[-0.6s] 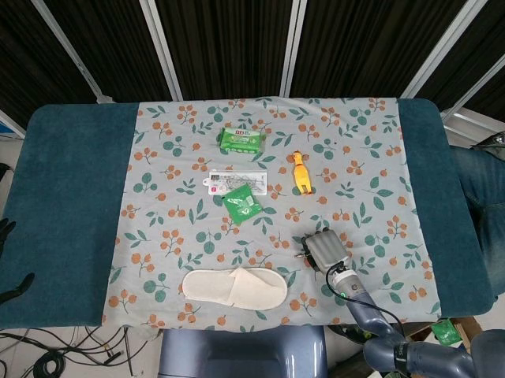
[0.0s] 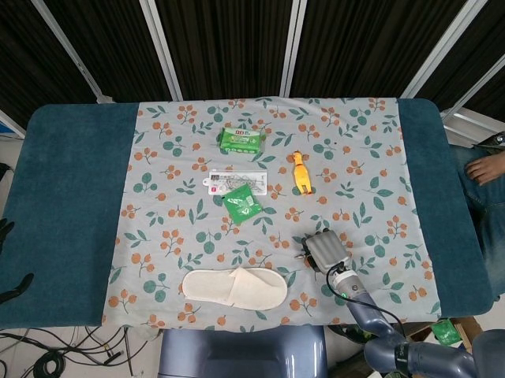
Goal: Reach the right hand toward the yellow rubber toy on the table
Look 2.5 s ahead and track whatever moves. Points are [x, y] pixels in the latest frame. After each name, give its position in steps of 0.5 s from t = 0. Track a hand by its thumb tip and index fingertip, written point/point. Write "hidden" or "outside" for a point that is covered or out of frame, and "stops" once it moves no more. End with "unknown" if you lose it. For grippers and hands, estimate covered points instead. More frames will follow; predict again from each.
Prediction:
small metal tool: [311, 254] [311, 254] [312, 245] [319, 217] [290, 198] [275, 198]
smartphone: hidden hidden hidden [487, 210] [486, 222] [487, 225]
right robot hand: [309, 257]/[307, 252] [309, 257]/[308, 252] [310, 248]/[309, 243] [316, 221]/[316, 215] [286, 202]/[286, 195] [273, 202]/[271, 196]
human hand on the left: [479, 161]/[466, 166] [478, 180]/[466, 186] [468, 193]/[466, 206] [485, 199]/[474, 206] [472, 207]/[468, 213] [469, 205]/[466, 211]
human hand on the right: outside outside outside [481, 222]/[489, 215] [476, 235]/[483, 228] [478, 239]/[485, 231]

